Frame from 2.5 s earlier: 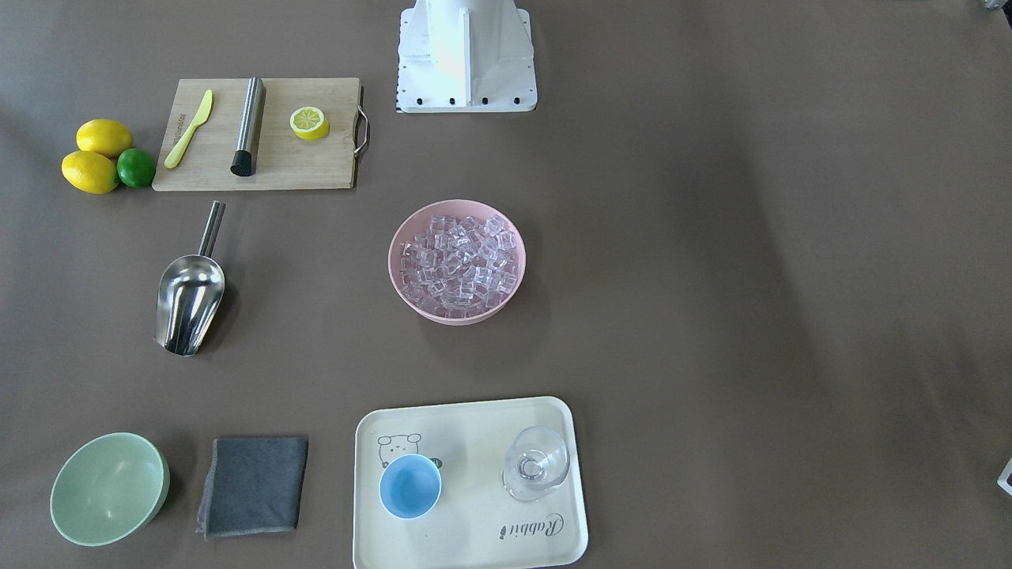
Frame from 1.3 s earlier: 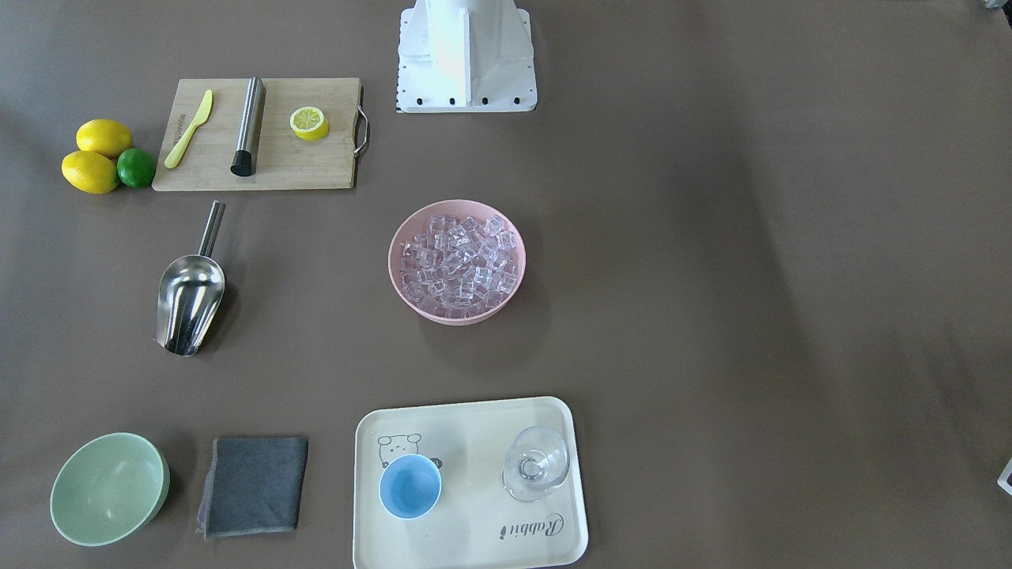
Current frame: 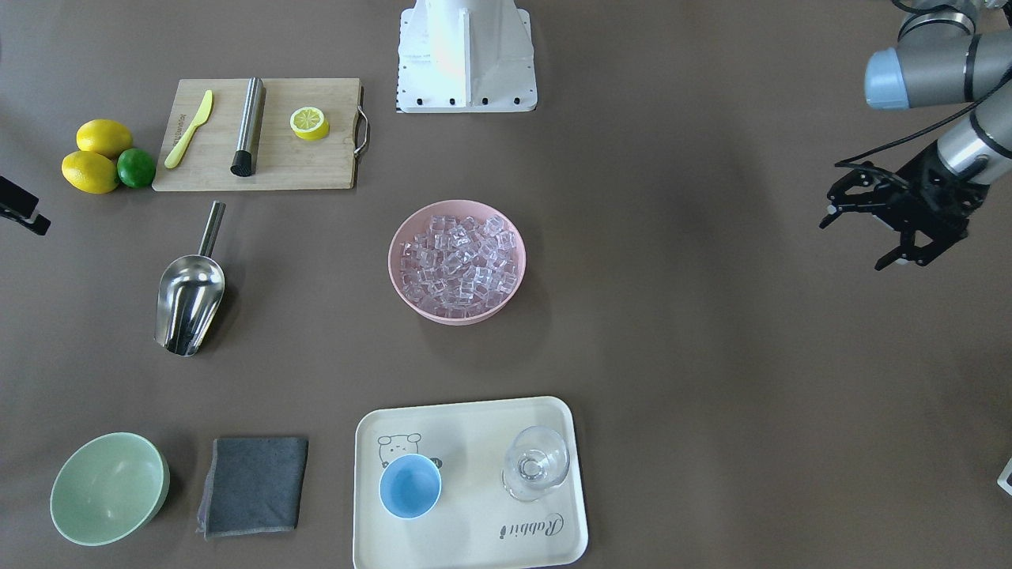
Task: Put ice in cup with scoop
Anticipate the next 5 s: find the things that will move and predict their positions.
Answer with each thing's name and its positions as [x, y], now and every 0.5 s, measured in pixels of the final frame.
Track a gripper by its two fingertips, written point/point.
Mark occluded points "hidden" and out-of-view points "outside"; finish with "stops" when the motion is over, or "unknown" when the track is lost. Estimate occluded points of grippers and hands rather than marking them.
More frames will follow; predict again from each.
metal scoop: [191, 288] [191, 288] [191, 288] [191, 288] [186, 288] [180, 288] [186, 279] [212, 255] [237, 230] [267, 219] [298, 214]
robot's left gripper: [880, 265]/[827, 228] [717, 280]/[674, 237] [618, 272]/[583, 230] [591, 297]/[563, 254] [562, 313]/[545, 267] [543, 308]/[533, 259] [527, 306]/[520, 256] [517, 304]/[512, 254] [510, 303]/[505, 252] stops
robot's right gripper: [42, 229]/outside [187, 217]/[130, 214] [226, 218]/[171, 214] [242, 236]/[188, 232] [239, 237]/[196, 233] [224, 236]/[212, 235] [212, 229]/[199, 228] [220, 203]/[206, 206] [217, 185]/[204, 193] [192, 168]/[181, 178] [217, 160]/[211, 172]

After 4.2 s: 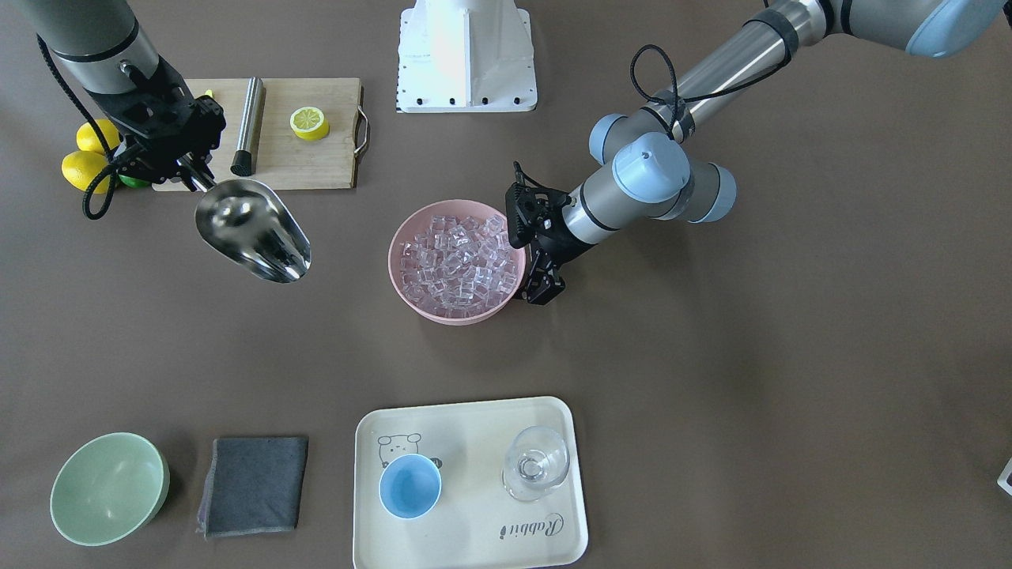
metal scoop: [245, 223] [276, 218] [308, 212] [335, 213] [355, 225] [374, 237] [389, 247] [399, 254] [407, 257] [414, 261] [420, 262]
small portion of clear ice cubes: [454, 273] [453, 273] [453, 273] [452, 273] [451, 273] [451, 272] [452, 273] [456, 276] [461, 280] [467, 283] [472, 283]
robot's right gripper: [207, 178]/[193, 187] [198, 164]/[189, 174] [229, 167]/[223, 179] [265, 198]/[261, 212] [282, 210]/[280, 223] [305, 219]/[303, 232] [326, 228]/[323, 241] [337, 238]/[334, 250] [352, 240]/[349, 252] [357, 243]/[352, 255] [351, 235]/[347, 247]

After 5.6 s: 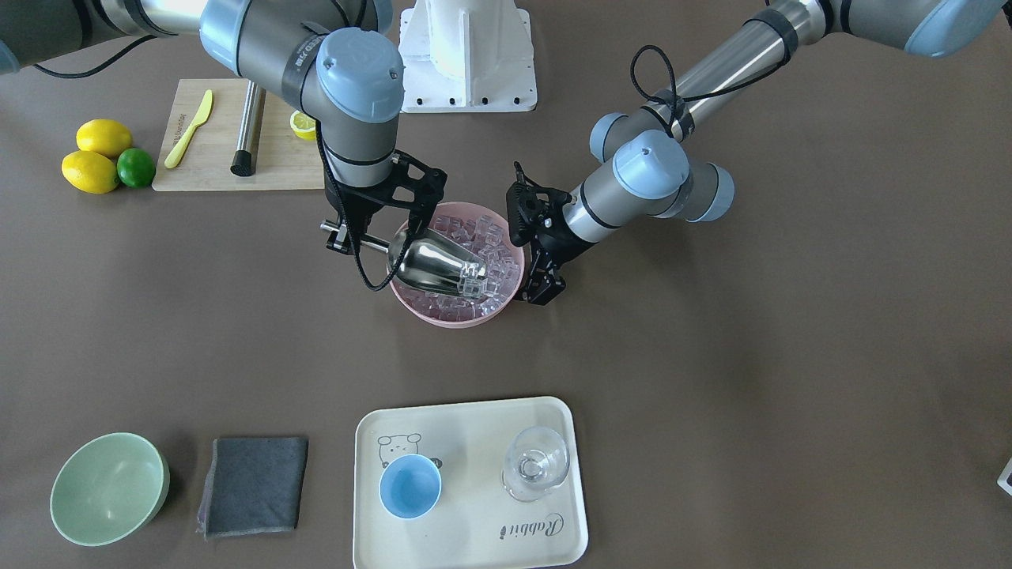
metal scoop: [425, 261] [429, 252] [433, 242] [403, 264] [348, 306] [293, 348] [298, 390] [309, 431] [323, 440] [340, 426] [355, 423]
small portion of clear ice cubes: [476, 280] [474, 268] [472, 256] [433, 275] [367, 315] [302, 355] hidden hidden hidden hidden hidden
robot's left gripper: [509, 304]/[504, 255] [510, 304]/[504, 255] [512, 305]/[506, 256] [511, 305]/[506, 256] [511, 305]/[506, 256] [514, 306]/[509, 257] [515, 307]/[510, 258] [529, 316]/[519, 266] [587, 330]/[567, 278] [680, 324]/[646, 273] [818, 306]/[767, 258]
robot's right gripper: [358, 239]/[353, 251] [370, 233]/[365, 244] [383, 231]/[378, 242] [339, 247]/[333, 259] [268, 267]/[259, 279] [249, 302]/[237, 314] [254, 344]/[240, 355] [269, 367]/[254, 376] [289, 353]/[273, 363] [300, 326]/[285, 335] [315, 322]/[300, 331]

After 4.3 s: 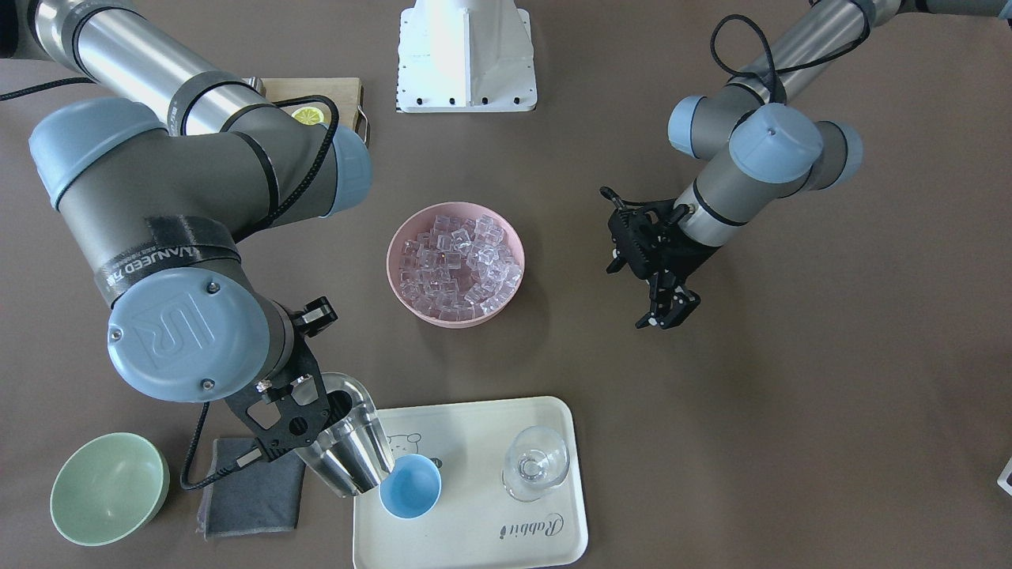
metal scoop: [334, 427] [348, 424] [363, 422] [374, 420] [357, 423] [282, 420] [201, 364] [123, 309] [172, 294] [203, 284] [209, 283]
robot's left gripper: [638, 330]/[610, 279] [750, 312]/[707, 262] [919, 302]/[855, 260] [1010, 276]/[941, 256] outside outside outside stops
robot's right gripper: [296, 337]/[281, 346] [309, 322]/[294, 330] [319, 325]/[304, 334] [321, 333]/[306, 343] [313, 335]/[298, 346] [243, 332]/[225, 341] [163, 266]/[146, 271] [145, 238]/[128, 239] [201, 226]/[187, 225] [218, 221]/[204, 221] [223, 221]/[210, 221]

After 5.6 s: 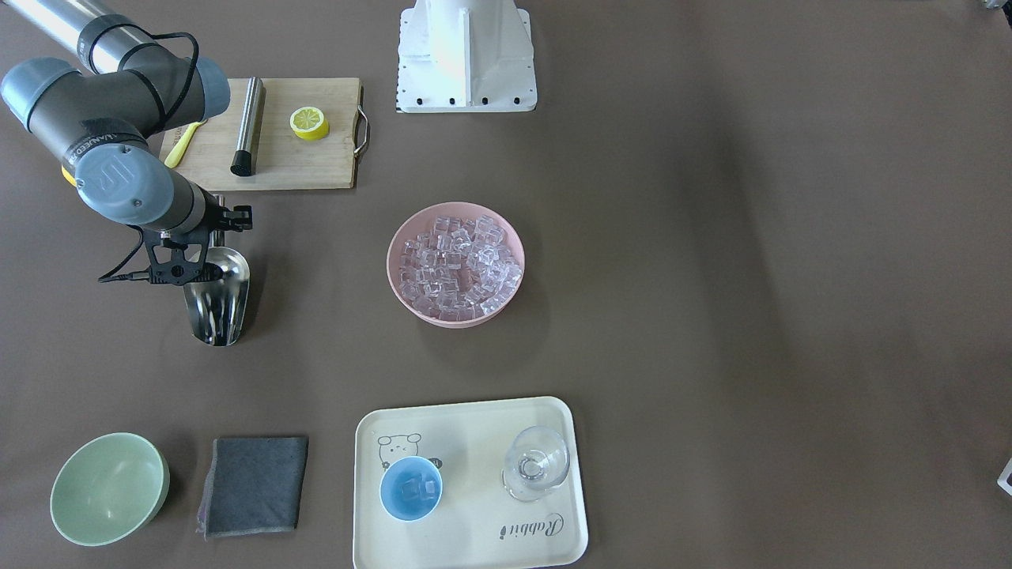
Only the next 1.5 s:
robot's right gripper: [236, 226]/[209, 227] [224, 247]/[165, 249] [112, 289]/[40, 289] outside

